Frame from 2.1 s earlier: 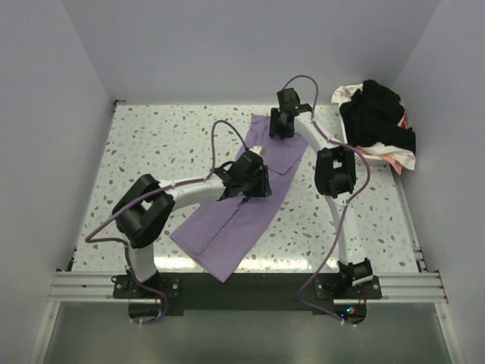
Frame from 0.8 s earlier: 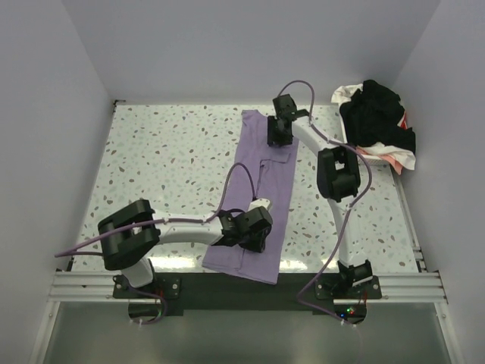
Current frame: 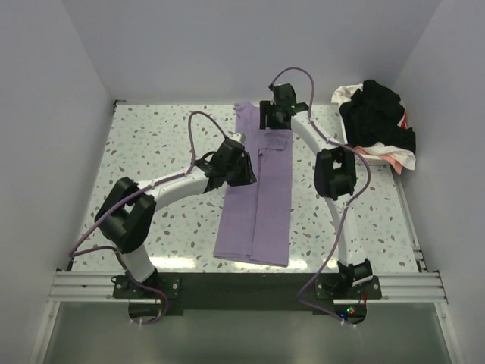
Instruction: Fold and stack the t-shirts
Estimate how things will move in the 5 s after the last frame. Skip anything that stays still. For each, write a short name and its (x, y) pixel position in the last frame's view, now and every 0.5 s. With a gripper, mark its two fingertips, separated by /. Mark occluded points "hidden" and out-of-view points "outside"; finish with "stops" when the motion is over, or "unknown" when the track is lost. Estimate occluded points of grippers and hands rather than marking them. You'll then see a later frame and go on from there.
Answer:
robot's left gripper: (248, 181)/(256, 180) (240, 207)/(245, 207) (240, 211)/(244, 210) (240, 205)/(247, 204) (226, 205)/(235, 204) (215, 244)/(223, 243) (217, 255)/(224, 255) (214, 254)/(223, 254) (220, 252)/(223, 252) (226, 262)/(226, 262) (236, 245)/(236, 245)
robot's right gripper: (261, 127)/(275, 127) (241, 128)/(251, 130) (231, 128)/(240, 131) (231, 124)/(240, 128) (267, 159)/(278, 164) (282, 235)/(294, 239) (290, 260)/(300, 265) (286, 260)/(294, 265) (286, 261)/(290, 263) (289, 266)/(290, 266) (285, 249)/(285, 249)

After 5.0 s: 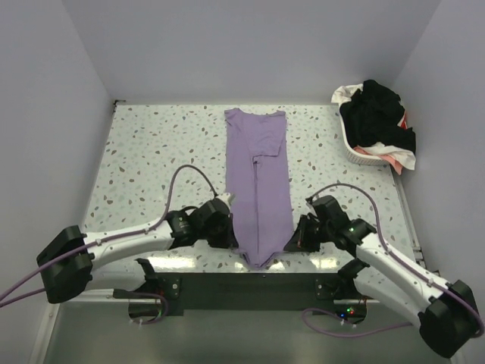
purple t-shirt: (258, 187) (258, 170) (258, 162) (258, 160) stops
robot's left gripper: (237, 245)/(237, 245) (244, 196)/(244, 196) (241, 172)/(241, 172) (233, 161)/(233, 161) (232, 161)/(233, 160) (224, 153)/(232, 150) (242, 158)/(243, 158) (237, 157)/(238, 157) (235, 154)/(237, 153) (231, 164)/(234, 162) (233, 200)/(235, 199)
robot's right gripper: (285, 249)/(285, 249) (269, 189)/(269, 189) (275, 166)/(275, 166) (279, 156)/(279, 156) (286, 153)/(286, 153) (283, 151)/(289, 155) (261, 147)/(265, 148) (269, 152)/(273, 153) (276, 144)/(279, 146) (280, 161)/(283, 163) (277, 195)/(281, 196)

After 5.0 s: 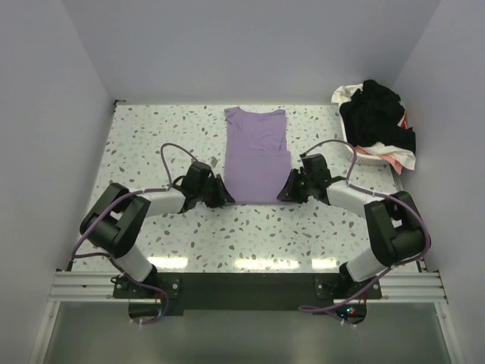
purple t-shirt: (258, 158) (258, 158) (258, 158) (258, 158) (257, 170) (258, 188) (258, 183) (258, 176) (257, 167) (255, 159) (254, 157)
robot's left gripper: (232, 202)/(234, 201) (227, 206)/(230, 205) (223, 204)/(231, 202) (228, 200)/(229, 200) (224, 211)/(224, 211) (225, 235)/(225, 235) (227, 213)/(227, 213) (232, 170)/(232, 170) (235, 141)/(235, 141) (230, 131)/(230, 131) (214, 125)/(216, 123)
robot's right gripper: (278, 197)/(282, 198) (286, 203)/(292, 205) (286, 202)/(295, 206) (286, 200)/(290, 202) (291, 210)/(292, 210) (299, 228)/(299, 228) (299, 215)/(299, 215) (287, 172)/(287, 172) (284, 141)/(284, 141) (279, 131)/(282, 132) (284, 125)/(290, 129)

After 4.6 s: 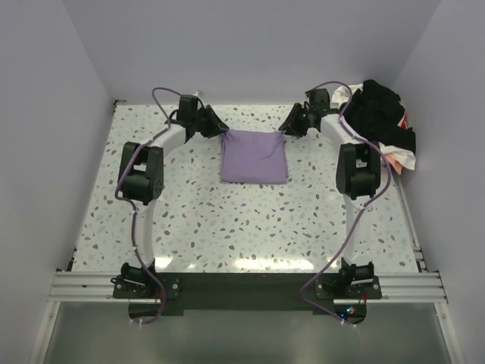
purple t-shirt: (254, 157) (254, 157) (254, 157) (255, 155) (255, 154) (255, 154) (251, 156) (220, 166) (179, 184) (147, 204) (134, 216)
robot's left gripper: (224, 131)/(228, 128) (226, 123)/(227, 123) (237, 139)/(237, 139) (225, 134)/(228, 133) (211, 128)/(223, 123) (217, 149)/(231, 146) (232, 151)/(233, 151) (209, 166)/(210, 165) (145, 191)/(146, 191) (118, 228)/(118, 227) (110, 246)/(108, 229)
robot's right gripper: (280, 129)/(286, 133) (275, 129)/(279, 131) (268, 134)/(271, 136) (271, 130)/(275, 133) (280, 116)/(290, 123) (287, 134)/(299, 142) (289, 145)/(301, 152) (290, 160)/(301, 166) (279, 169)/(291, 173) (279, 178)/(292, 181) (283, 186)/(296, 189)

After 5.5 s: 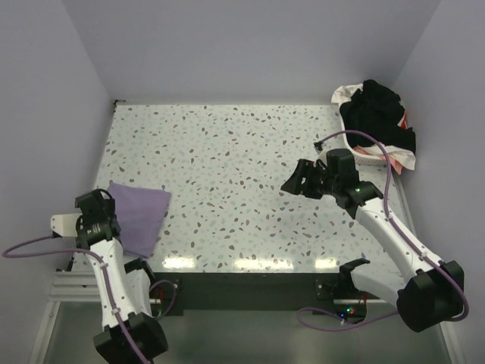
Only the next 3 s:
purple t-shirt: (130, 218) (126, 219) (123, 220) (118, 220) stops
robot's left gripper: (108, 236)/(107, 208) (133, 238)/(138, 213) (131, 239)/(135, 215) (122, 240)/(124, 216) (129, 218)/(136, 192) (201, 191)/(225, 183) (220, 178)/(245, 178)
robot's right gripper: (282, 187)/(295, 190) (280, 189)/(293, 192) (279, 189)/(292, 192) (279, 190)/(292, 193) (280, 188)/(293, 191) (290, 182)/(304, 184) (298, 183)/(314, 185)

